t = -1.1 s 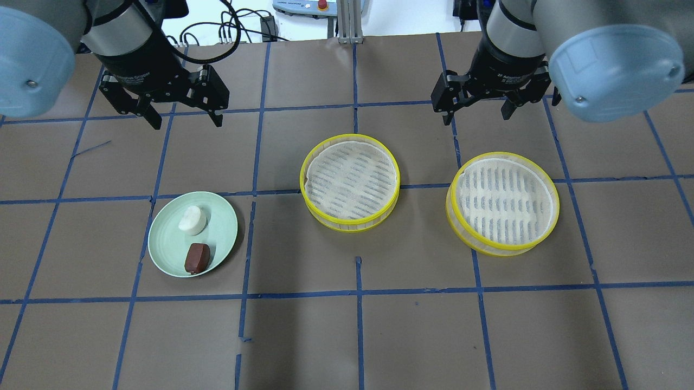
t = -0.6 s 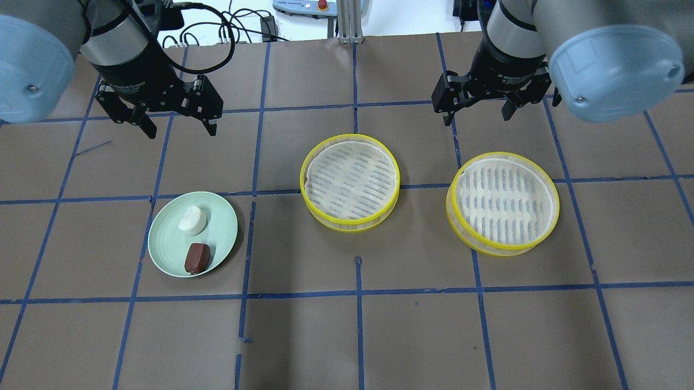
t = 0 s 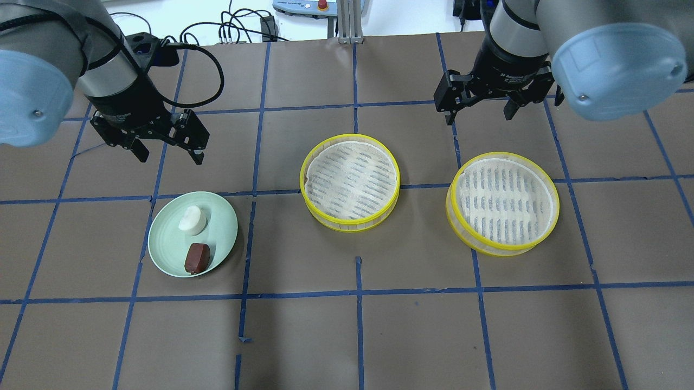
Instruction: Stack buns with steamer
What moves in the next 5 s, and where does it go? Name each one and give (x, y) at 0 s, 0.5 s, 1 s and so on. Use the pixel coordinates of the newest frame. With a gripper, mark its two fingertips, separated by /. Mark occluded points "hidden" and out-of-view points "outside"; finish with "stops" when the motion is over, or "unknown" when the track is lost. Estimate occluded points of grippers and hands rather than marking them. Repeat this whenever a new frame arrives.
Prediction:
white bun: (192, 220) (192, 220) (191, 220) (197, 211) (215, 190) (276, 171) (334, 169) (340, 176) (340, 179) hidden hidden
yellow steamer basket: (503, 203) (503, 203) (503, 203) (503, 203) (503, 203) (501, 202) (497, 196) (493, 179) (476, 165) (422, 166) (368, 167)
robot's left gripper: (150, 159)/(200, 161) (151, 192)/(195, 190) (166, 224)/(203, 223) (186, 231)/(196, 230) (203, 204)/(205, 204) (281, 169)/(283, 168) (336, 166)/(342, 159) (313, 171)/(336, 143) (213, 206)/(251, 197) (183, 253)/(223, 254) (195, 253)/(213, 253)
robot's right gripper: (450, 120)/(504, 116) (457, 121)/(511, 116) (494, 133)/(544, 126) (534, 163)/(575, 154) (522, 178)/(559, 169) (526, 179)/(554, 172) (537, 176)/(542, 175) (542, 170)/(545, 169) (530, 150)/(533, 150) (458, 149)/(462, 149) (415, 165)/(419, 165)

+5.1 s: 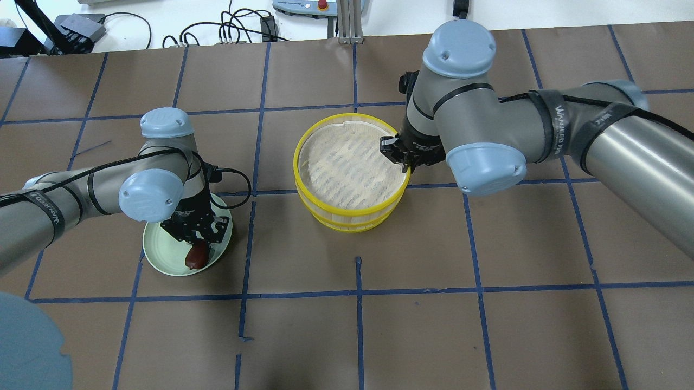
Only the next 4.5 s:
brown bun: (197, 256) (211, 219) (239, 173) (279, 137) (313, 132) (343, 144) (352, 150) stops
robot's left gripper: (199, 251)/(210, 251) (215, 219)/(219, 218) (242, 172)/(246, 169) (275, 133)/(278, 129) (326, 131)/(329, 124) (336, 140)/(340, 130) (320, 153)/(336, 119) (257, 137)/(290, 109) (194, 109)/(242, 98) (180, 111)/(233, 106)
robot's right gripper: (407, 168)/(411, 168) (397, 172)/(401, 172) (399, 172)/(402, 172) (400, 171)/(404, 171) (398, 167)/(405, 167) (389, 161)/(422, 163) (423, 134)/(467, 137) (474, 112)/(523, 116) (488, 72)/(546, 75) (477, 88)/(534, 90)

